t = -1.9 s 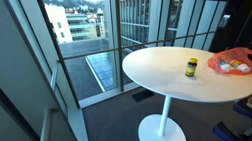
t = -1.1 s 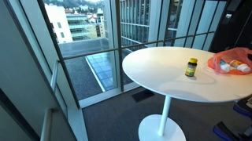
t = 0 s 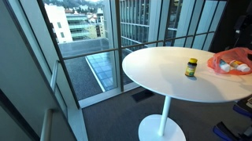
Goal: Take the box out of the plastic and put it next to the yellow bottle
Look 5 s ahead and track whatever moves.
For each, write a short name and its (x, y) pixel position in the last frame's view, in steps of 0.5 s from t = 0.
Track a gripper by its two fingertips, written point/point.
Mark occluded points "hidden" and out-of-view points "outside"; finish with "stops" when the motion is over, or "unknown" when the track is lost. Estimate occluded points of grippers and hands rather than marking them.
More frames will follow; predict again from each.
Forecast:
gripper: outside/(238, 38) (250, 40)/(236, 42) (250, 45)/(236, 47) (248, 54)/(234, 56) (243, 60)/(229, 63) (234, 60)/(222, 62) (229, 62)/(217, 65) (225, 63)/(212, 64) (224, 65)/(212, 66) (221, 66)/(213, 66) (231, 64)/(222, 65)

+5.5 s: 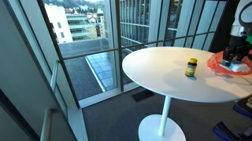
blue and white box: (232, 65) (226, 62) (226, 59) (224, 60) (215, 62) (205, 64) (198, 66) (193, 68) (190, 69) (188, 70) (185, 72)
yellow-capped bottle: (191, 67) (191, 67) (191, 67) (191, 67) (190, 67) (190, 67) (189, 67) (188, 66) (186, 65) (185, 65) (184, 64)
gripper: (237, 64)/(228, 66) (229, 60)/(220, 62) (228, 57)/(220, 60) (227, 59)/(219, 61) (220, 60)/(213, 63) (207, 62)/(202, 65) (199, 63)/(194, 67) (194, 67)/(190, 70) (191, 66)/(187, 69) (187, 67)/(184, 70) (185, 69)/(182, 72)

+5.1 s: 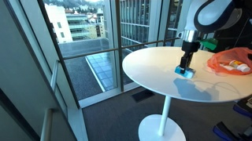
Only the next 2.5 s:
gripper: (185, 69)/(182, 73) (189, 73)/(185, 77) (189, 66)/(184, 72) (193, 54)/(186, 58) (212, 43)/(203, 46) (233, 28)/(222, 29)

